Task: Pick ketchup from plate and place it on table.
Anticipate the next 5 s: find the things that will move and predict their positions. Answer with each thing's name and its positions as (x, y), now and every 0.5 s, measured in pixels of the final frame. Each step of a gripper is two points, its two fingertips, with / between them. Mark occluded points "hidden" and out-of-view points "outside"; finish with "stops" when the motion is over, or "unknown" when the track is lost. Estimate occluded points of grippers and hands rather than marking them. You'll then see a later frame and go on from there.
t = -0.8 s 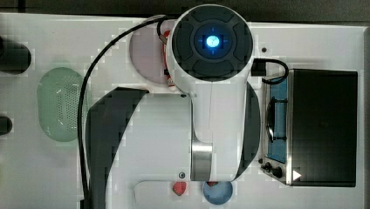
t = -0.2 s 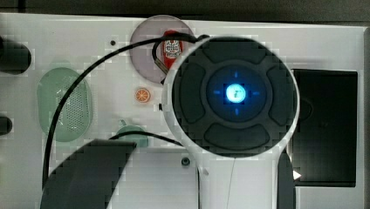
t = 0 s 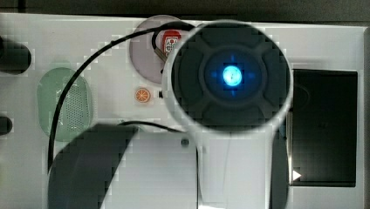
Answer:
red ketchup bottle: (172, 59) (172, 59) (172, 59) hidden hidden hidden hidden hidden hidden hidden (204, 109)
gripper: (212, 115)/(180, 84) (205, 93)/(180, 69) (194, 82)/(170, 68) (186, 65)/(162, 59) (185, 63)/(162, 62) (184, 64)/(165, 63) (182, 61)/(166, 60) (179, 60)/(161, 57) (189, 60)/(166, 56) (221, 100)/(199, 92) (209, 128)/(191, 122)

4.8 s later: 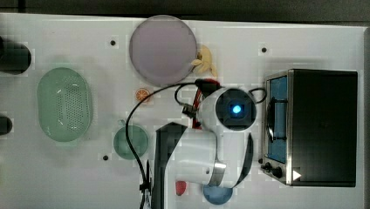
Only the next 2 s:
red ketchup bottle: (204, 109) hidden hidden (193, 120) hidden
gripper: (214, 121)/(195, 114) (203, 130)/(187, 125) (206, 134)/(184, 127) (210, 122)/(183, 108) (222, 126)/(187, 97)

